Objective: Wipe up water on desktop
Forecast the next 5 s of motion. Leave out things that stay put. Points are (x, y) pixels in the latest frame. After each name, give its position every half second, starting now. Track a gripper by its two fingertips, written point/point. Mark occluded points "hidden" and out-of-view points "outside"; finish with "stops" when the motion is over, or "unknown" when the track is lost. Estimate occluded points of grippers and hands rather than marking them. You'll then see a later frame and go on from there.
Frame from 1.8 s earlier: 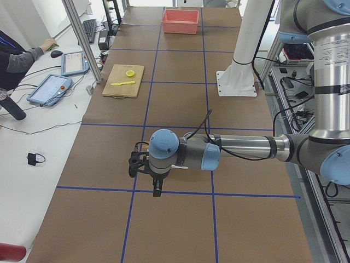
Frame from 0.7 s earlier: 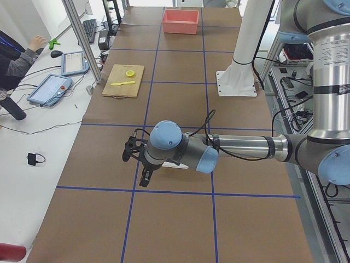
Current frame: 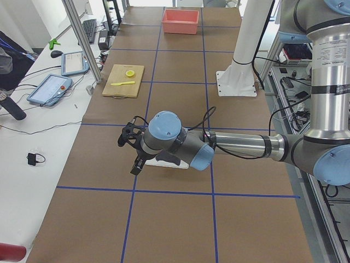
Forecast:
dark grey cloth: (167, 155) (167, 155) (167, 155) (167, 155) (167, 155) (167, 155) (164, 153) (158, 150) (151, 146) (143, 130) (137, 112)
robot's left gripper: (134, 169)/(143, 151) (136, 161)/(145, 143) (153, 156)/(159, 139) (162, 157)/(167, 141) (166, 155)/(169, 144) (166, 153)/(168, 146) (167, 150)/(168, 149) (167, 147)/(168, 147) (151, 139)/(151, 138) (133, 121)/(133, 121) (131, 102)/(131, 102)
robot's right gripper: (181, 0)/outside outside outside outside outside outside outside outside outside outside (172, 1)/outside

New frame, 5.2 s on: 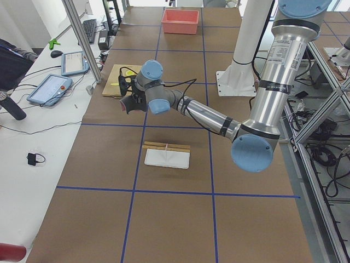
dark grey cloth: (134, 104) (143, 87) (152, 70) (160, 60) (167, 54) (168, 51) (168, 51) (168, 50) (170, 50) (171, 50) (173, 50)
robot's left gripper: (133, 96)/(133, 96) (139, 79)/(139, 78) (152, 62)/(152, 62) (165, 51)/(165, 51) (171, 45)/(171, 45) (169, 47)/(169, 47) (168, 45)/(168, 44) (170, 43)/(170, 43) (172, 43)/(172, 42) (173, 43)/(173, 43) (175, 43)/(175, 42)
robot's right gripper: (170, 7)/(167, 3) (167, 25)/(163, 19) (174, 43)/(168, 36) (175, 50)/(169, 42) (175, 51)/(169, 43) (177, 53)/(170, 44) (180, 55)/(173, 47) stops

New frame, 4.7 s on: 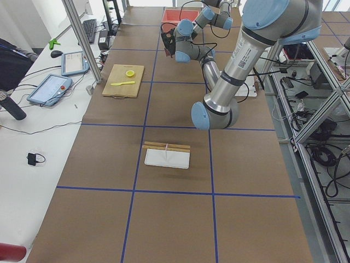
dark grey cloth: (172, 50) (173, 50) (175, 49) (177, 49) (179, 48) (177, 49) stops
robot's left gripper: (174, 43)/(174, 43) (175, 43)/(175, 42) (175, 43)/(175, 42) (175, 48)/(174, 44) (168, 62)/(166, 49) (151, 77)/(153, 64) (138, 98)/(146, 90) (120, 133)/(133, 124) (119, 190)/(130, 171) (140, 203)/(144, 182) (142, 203)/(147, 181)
robot's right gripper: (178, 55)/(173, 49) (177, 54)/(174, 49) (175, 52)/(175, 52) (175, 51)/(174, 51) (174, 50)/(174, 50) (171, 47)/(171, 47) (169, 45)/(169, 45) (169, 42)/(169, 42) (171, 41)/(171, 41) (175, 41)/(175, 41) (180, 35)/(180, 35)

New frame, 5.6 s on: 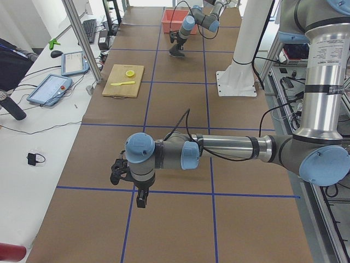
dark grey cloth: (177, 51) (176, 65) (178, 70) (182, 68) (185, 64) (188, 59) (190, 56) (186, 66) (182, 76) (182, 70) (183, 61)
robot's right gripper: (178, 49)/(178, 49) (178, 62)/(178, 62) (181, 71)/(181, 71) (187, 62)/(187, 62) (194, 46)/(194, 45) (197, 40)/(197, 40) (195, 54)/(195, 54) (186, 70)/(186, 70) (183, 79)/(183, 79) (184, 74)/(184, 74) (188, 57)/(188, 56)

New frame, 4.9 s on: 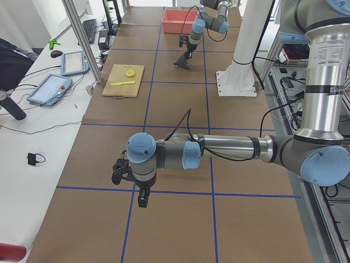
dark grey cloth: (183, 61) (182, 58) (181, 55) (176, 65) (170, 72) (168, 62) (166, 40) (165, 18) (174, 12) (185, 6) (190, 3)
robot's left gripper: (145, 202)/(149, 181) (147, 203)/(151, 182) (147, 203)/(151, 182) (147, 202)/(151, 180) (147, 201)/(151, 179) (149, 201)/(152, 180) (159, 201)/(159, 180) (168, 202)/(166, 180) (167, 199)/(166, 178) stops
robot's right gripper: (188, 59)/(188, 59) (189, 43)/(189, 43) (186, 46)/(186, 46) (177, 62)/(177, 62) (172, 75)/(172, 75) (170, 61)/(170, 61) (164, 38)/(165, 38) (167, 17)/(167, 17) (178, 1)/(178, 1) outside outside

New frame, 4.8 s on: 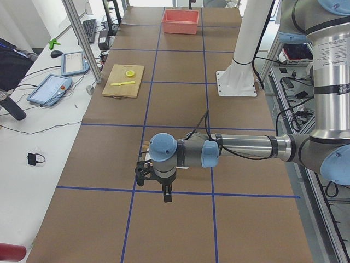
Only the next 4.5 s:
dark grey cloth: (191, 2) (190, 4) (189, 6) (189, 8) (188, 14) (186, 22) stops
robot's right gripper: outside outside (192, 3)/(192, 3) (193, 6)/(193, 6) (193, 8)/(193, 7) (194, 9)/(192, 4) (193, 9)/(191, 3) (188, 6)/(187, 1) (180, 4)/outside (176, 1)/outside

